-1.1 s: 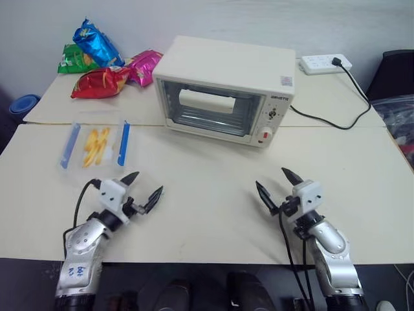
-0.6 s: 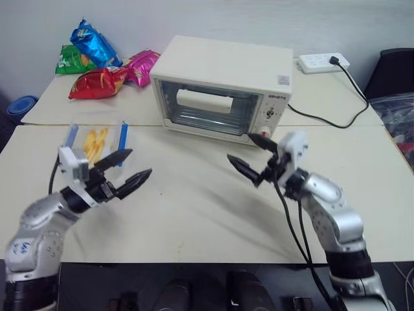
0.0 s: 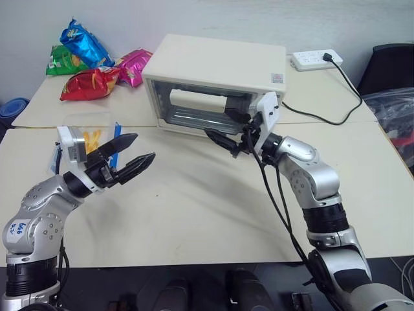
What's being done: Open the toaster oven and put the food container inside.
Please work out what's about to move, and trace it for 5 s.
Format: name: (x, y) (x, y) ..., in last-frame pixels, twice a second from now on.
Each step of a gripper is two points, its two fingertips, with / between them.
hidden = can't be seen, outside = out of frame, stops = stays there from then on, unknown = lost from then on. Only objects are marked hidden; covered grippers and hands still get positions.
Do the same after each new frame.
glass toaster oven door with white handle: (200, 110) (197, 139) (196, 149) (201, 157) (204, 157) (201, 156) (201, 157) (199, 157) (200, 157) (197, 157) (196, 156)
clear container of fries with blue clips: (87, 147) (89, 146) (87, 147) (93, 146) (100, 143) (97, 144) (96, 143) (89, 140) (142, 133) (186, 139) (203, 144)
left gripper: (138, 134)/(155, 154) (135, 122)/(146, 132) (159, 131)/(162, 133) (146, 167)/(152, 167) (41, 213)/(67, 202) (67, 167)/(72, 169) (97, 157)/(100, 161) (65, 157)/(67, 161) (110, 129)/(112, 133) (154, 114)/(154, 120) (167, 115)/(168, 121)
right gripper: (204, 129)/(224, 111) (201, 185)/(215, 156) (216, 203)/(226, 173) (244, 199)/(259, 171) (227, 184)/(242, 152) (224, 186)/(237, 150) (220, 189)/(234, 152) (218, 188)/(232, 152) (235, 197)/(250, 166) (242, 201)/(260, 172) (239, 197)/(255, 174)

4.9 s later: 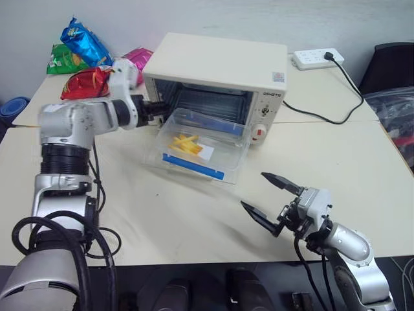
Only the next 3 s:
glass toaster oven door with white handle: (194, 156) (205, 156) (194, 156) (193, 156) (190, 155) (191, 129) (195, 108)
clear container of fries with blue clips: (201, 144) (213, 144) (202, 121) (199, 113) (196, 109) stops
left gripper: (168, 104)/(169, 110) (163, 161)/(164, 164) (185, 144)/(186, 146) (160, 139)/(166, 147) (135, 139)/(144, 154) (121, 149)/(133, 169) (109, 164)/(124, 188)
right gripper: (241, 200)/(261, 172) (230, 183)/(232, 179) (225, 155)/(226, 153) (229, 158)/(230, 155) (238, 168)/(239, 165) (241, 139)/(242, 135) (246, 133)/(249, 128)

